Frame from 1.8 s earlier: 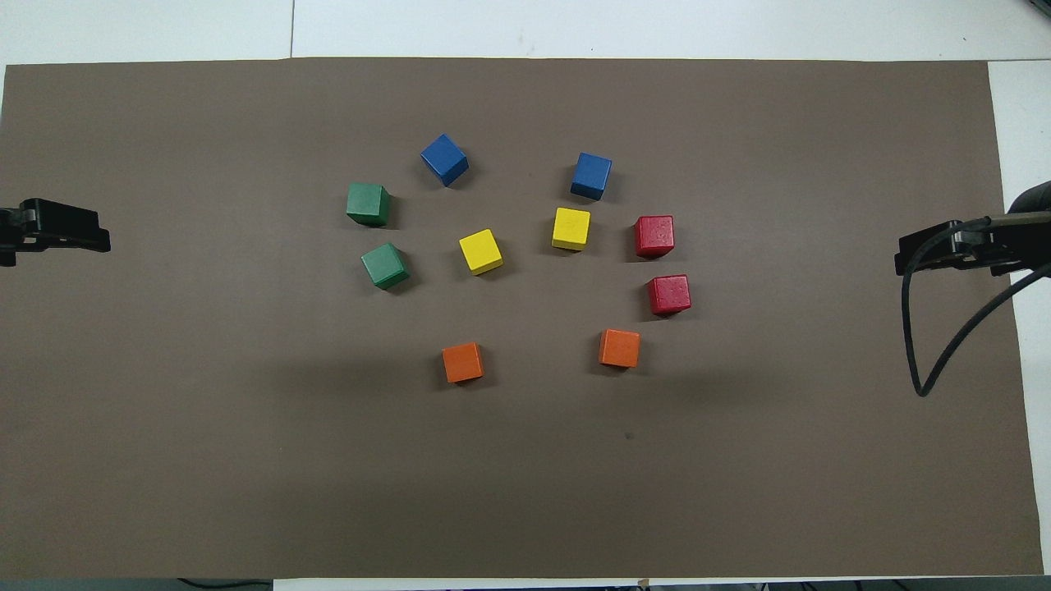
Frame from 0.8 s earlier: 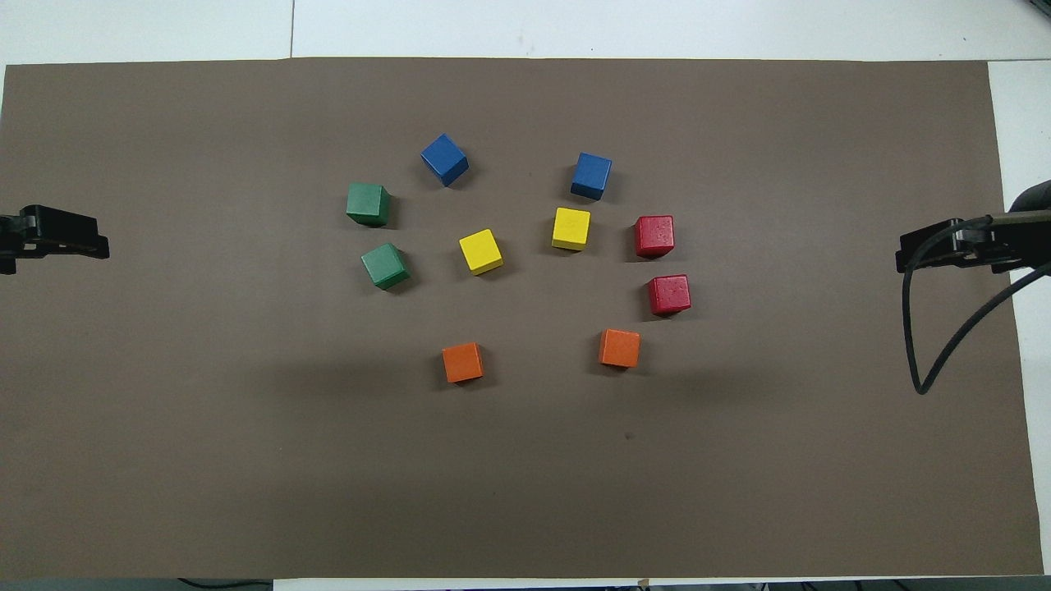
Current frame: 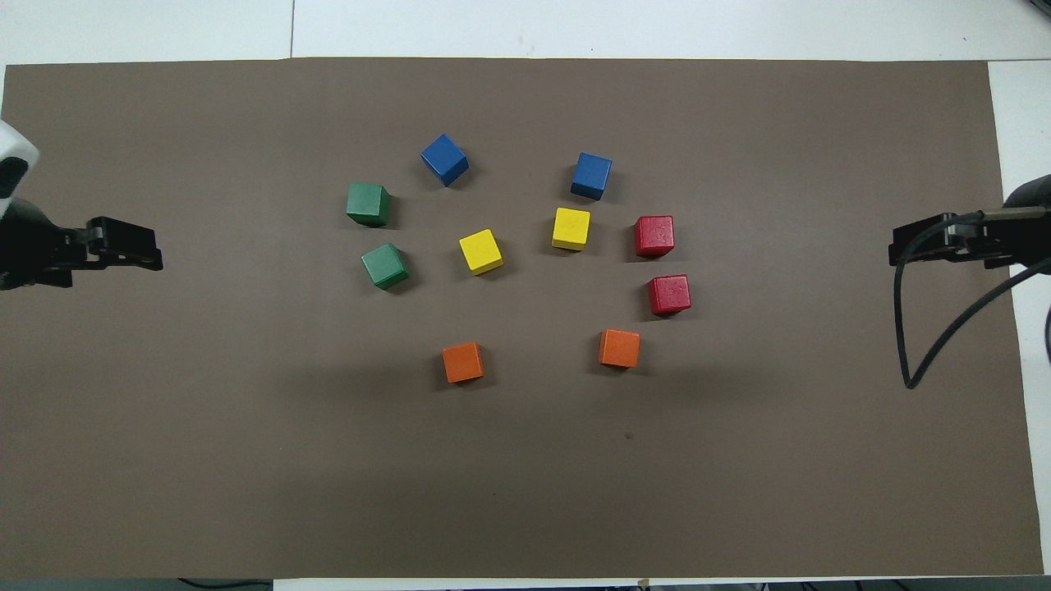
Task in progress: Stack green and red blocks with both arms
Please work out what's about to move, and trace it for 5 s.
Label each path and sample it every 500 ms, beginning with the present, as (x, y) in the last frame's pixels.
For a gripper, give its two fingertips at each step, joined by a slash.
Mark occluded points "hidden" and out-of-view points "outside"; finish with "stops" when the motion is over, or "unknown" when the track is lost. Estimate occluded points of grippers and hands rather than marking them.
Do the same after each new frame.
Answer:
green block: (384, 264) (384, 264) (384, 264) (384, 264) (384, 264) (384, 264) (386, 266) (329, 254) (202, 249) (134, 266) (145, 278)
red block: (668, 294) (668, 294) (668, 294) (668, 294) (668, 294) (668, 294) (668, 294) (668, 294) (739, 249) (811, 217) (830, 231)
robot's left gripper: (149, 258)/(64, 275) (282, 271)/(209, 288) (383, 261)/(324, 288) (407, 251)/(354, 281) (411, 249)/(361, 279) (414, 253)/(367, 284) (406, 266)/(378, 284) (382, 251)/(354, 269) (222, 246)/(188, 257) (156, 276)/(122, 283) (167, 287)/(135, 294)
robot's right gripper: (987, 258)/(897, 255) (818, 255)/(739, 245) (750, 249)/(680, 233) (725, 254)/(663, 239) (704, 275)/(644, 264) (701, 286)/(642, 286) (701, 291)/(643, 293) (691, 295)/(650, 297) (733, 260)/(697, 263) (836, 217)/(801, 223) (852, 233)/(818, 237)

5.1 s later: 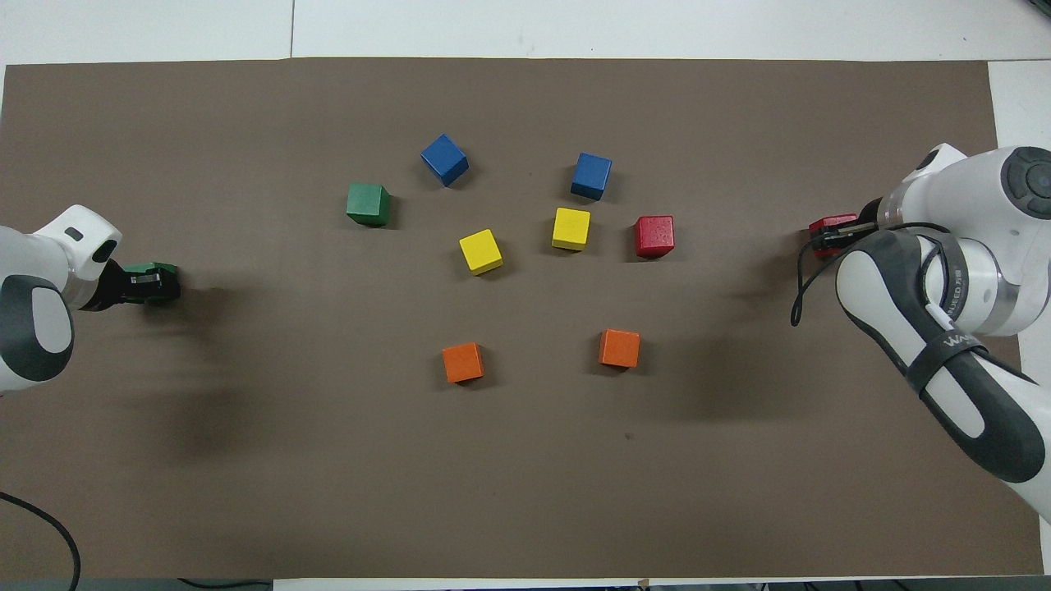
green block: (368, 204) (368, 204) (368, 204) (368, 204) (368, 204) (368, 204) (368, 204) (368, 204) (365, 204) (288, 200) (164, 231)
red block: (654, 235) (654, 235) (654, 235) (654, 235) (654, 235) (654, 235) (654, 235) (654, 235) (846, 187) (845, 212) (846, 234)
robot's left gripper: (172, 288)/(140, 294) (172, 288)/(140, 292) (176, 282)/(120, 289) (159, 227)/(95, 233) (280, 195)/(217, 200) (371, 181)/(313, 183) (395, 194)/(339, 193) (389, 196)/(337, 193) (385, 199)/(353, 197) (320, 183)/(285, 181) (175, 223)/(139, 217)
robot's right gripper: (851, 237)/(818, 241) (847, 247)/(815, 252) (851, 247)/(810, 252) (883, 222)/(820, 228) (759, 208)/(694, 203) (707, 222)/(648, 213) (685, 228)/(628, 218) (674, 235)/(635, 231) (772, 190)/(734, 193) (877, 196)/(841, 202) (859, 226)/(825, 230)

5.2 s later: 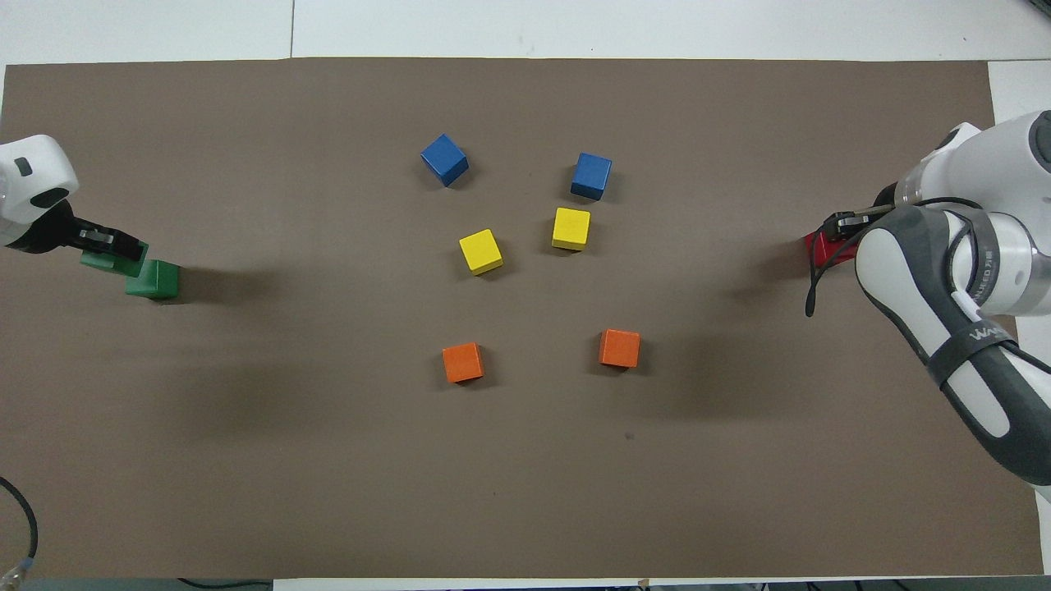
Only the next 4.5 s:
green block: (113, 256) (119, 269) (118, 273) stops
robot's left gripper: (132, 251)/(97, 244) (136, 265)/(102, 259) (136, 270)/(102, 265) (141, 270)/(107, 267) (144, 270)/(104, 265) (117, 247)/(53, 238) (63, 211)/outside (67, 260)/outside (86, 272)/outside (89, 262)/outside
robot's right gripper: (867, 230)/(832, 234) (864, 235)/(830, 238) (859, 239)/(825, 242) (858, 237)/(824, 242) (859, 238)/(825, 242) (859, 233)/(825, 237) (923, 211)/(854, 221) (968, 260)/(883, 267) (1014, 293)/(919, 298) (1010, 279)/(915, 285)

